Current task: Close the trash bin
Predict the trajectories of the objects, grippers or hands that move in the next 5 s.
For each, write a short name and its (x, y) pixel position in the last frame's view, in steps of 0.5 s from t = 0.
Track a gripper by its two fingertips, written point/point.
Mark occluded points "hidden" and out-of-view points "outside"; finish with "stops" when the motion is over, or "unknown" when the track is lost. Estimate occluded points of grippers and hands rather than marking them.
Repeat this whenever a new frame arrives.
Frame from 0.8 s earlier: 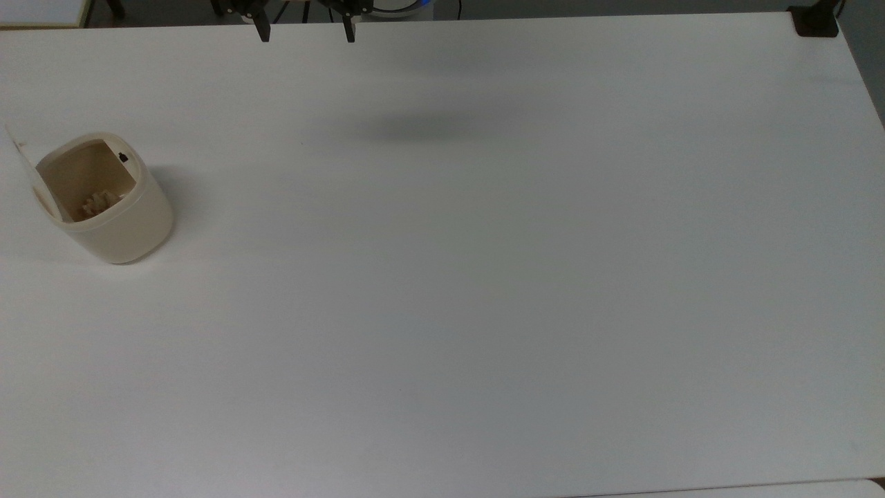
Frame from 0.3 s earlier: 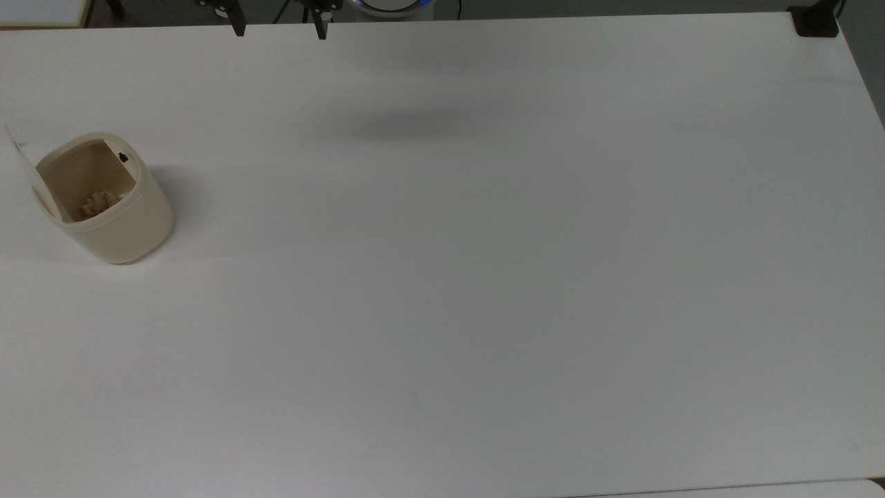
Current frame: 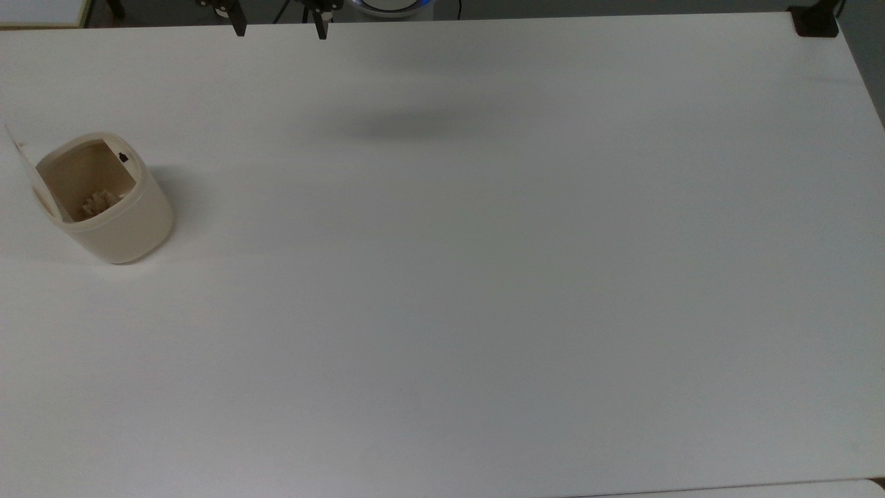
cream trash bin lid: (35, 174) (35, 174) (35, 174) (35, 174) (35, 174) (35, 174) (42, 177) (63, 179) (87, 180) stops
black robot gripper: (241, 36)/(322, 39) (268, 43)/(286, 44) (148, 60)/(157, 62) (28, 119)/(38, 118) (8, 133)/(13, 134) (0, 141)/(2, 142) (14, 148)/(19, 147) (53, 163)/(60, 163) (97, 181)/(102, 183) (90, 173)/(96, 175) (78, 88)/(109, 108)

